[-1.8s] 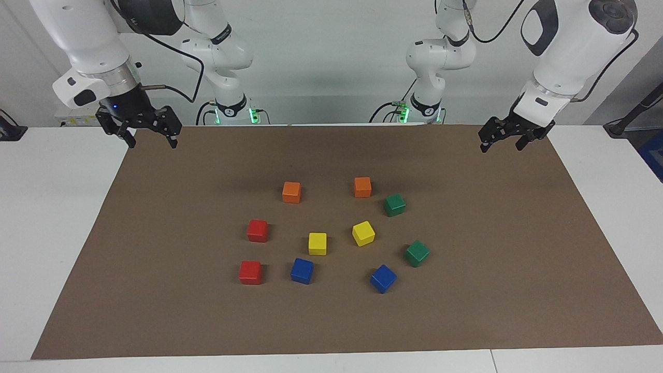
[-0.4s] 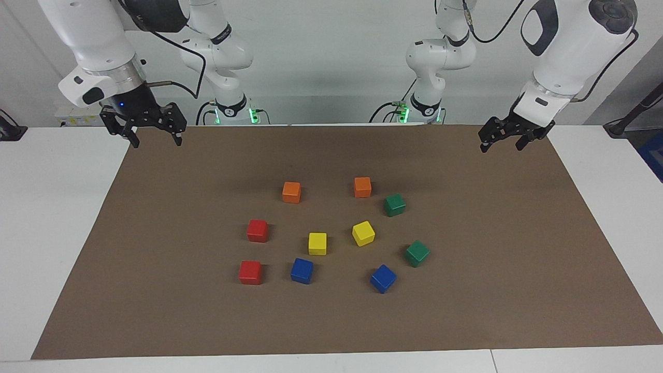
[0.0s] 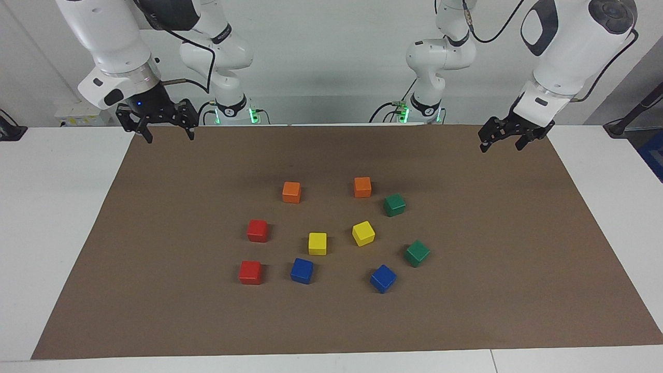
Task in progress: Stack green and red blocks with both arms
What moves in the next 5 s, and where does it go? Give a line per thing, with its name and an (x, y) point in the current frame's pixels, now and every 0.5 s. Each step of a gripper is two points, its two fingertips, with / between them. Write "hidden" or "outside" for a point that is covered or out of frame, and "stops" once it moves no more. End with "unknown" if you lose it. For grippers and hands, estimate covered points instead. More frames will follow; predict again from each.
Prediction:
red block: (258, 230) (258, 230) (258, 230) (258, 230) (258, 230) (258, 230) (258, 230) (258, 230) (247, 228) (212, 219) (193, 219)
green block: (395, 205) (395, 205) (395, 205) (395, 205) (395, 205) (395, 205) (395, 205) (410, 208) (455, 214) (491, 219) (490, 221)
robot's left gripper: (485, 149)/(518, 147) (483, 153)/(516, 150) (431, 182)/(460, 176) (401, 202)/(428, 195) (392, 210)/(417, 201) (386, 212)/(410, 203) (384, 213)/(407, 203) (385, 211)/(398, 206) (459, 218)/(475, 216) (482, 221)/(498, 219) (481, 224)/(496, 221)
robot's right gripper: (152, 140)/(190, 137) (170, 151)/(205, 154) (205, 194)/(237, 198) (225, 211)/(255, 214) (236, 223)/(265, 227) (242, 230)/(270, 233) (243, 231)/(271, 235) (248, 234)/(266, 236) (248, 233)/(264, 235) (198, 219)/(216, 219) (183, 226)/(200, 225)

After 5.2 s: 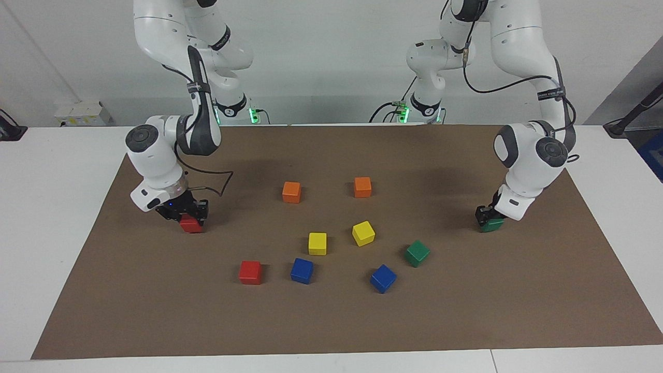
green block: (416, 253) (416, 253) (416, 253) (416, 253) (416, 253) (417, 254) (436, 242) (484, 214) (498, 211) stops
robot's left gripper: (482, 224)/(498, 220) (483, 226)/(509, 220) (456, 238)/(481, 227) (413, 266)/(436, 250) (412, 264)/(433, 248) (411, 263)/(429, 247) (421, 254)/(433, 245) (474, 219)/(491, 216) (493, 213)/(510, 212) stops
robot's right gripper: (184, 225)/(200, 224) (183, 226)/(200, 225) (175, 224)/(203, 224) (189, 220)/(220, 221) (216, 234)/(248, 238) (226, 255)/(258, 260) (228, 266)/(260, 271) (233, 272)/(264, 277) (234, 277)/(265, 281) (237, 278)/(265, 282) (243, 280)/(260, 283)

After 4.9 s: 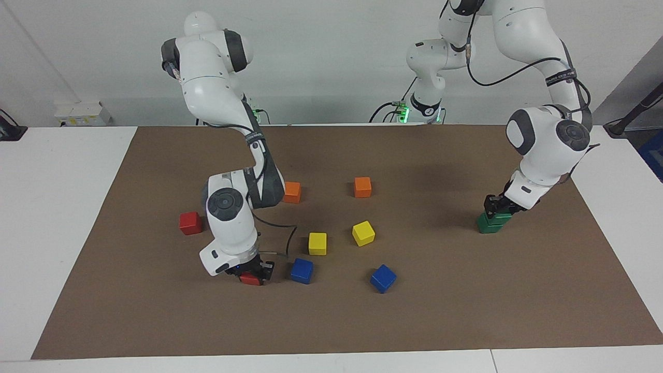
red block: (252, 274) (234, 258) (187, 215) (178, 207) (180, 211) stops
robot's left gripper: (491, 216)/(507, 215) (490, 217)/(507, 216) (490, 217)/(506, 216) (487, 217)/(511, 215) (494, 202)/(523, 200) (506, 155)/(538, 153) (498, 151)/(532, 150) (496, 153)/(529, 153) (497, 154)/(530, 153) (497, 153)/(530, 152) (496, 147)/(530, 147)
robot's right gripper: (243, 280)/(260, 283) (226, 265)/(244, 266) (181, 226)/(201, 225) (171, 215)/(190, 212) (174, 220)/(193, 217) (175, 221)/(194, 219) (177, 223)/(195, 220) (175, 224)/(193, 221) (176, 224)/(194, 222) (171, 223)/(198, 220) (152, 205)/(186, 202)

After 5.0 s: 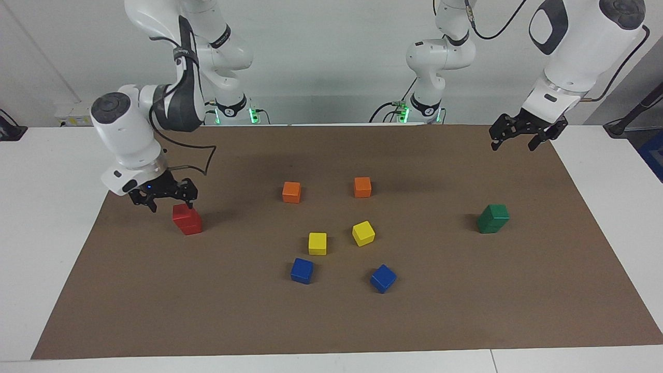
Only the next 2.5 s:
robot's right gripper: (155, 209)/(189, 206) (134, 160)/(172, 158) (136, 134)/(174, 132) stops

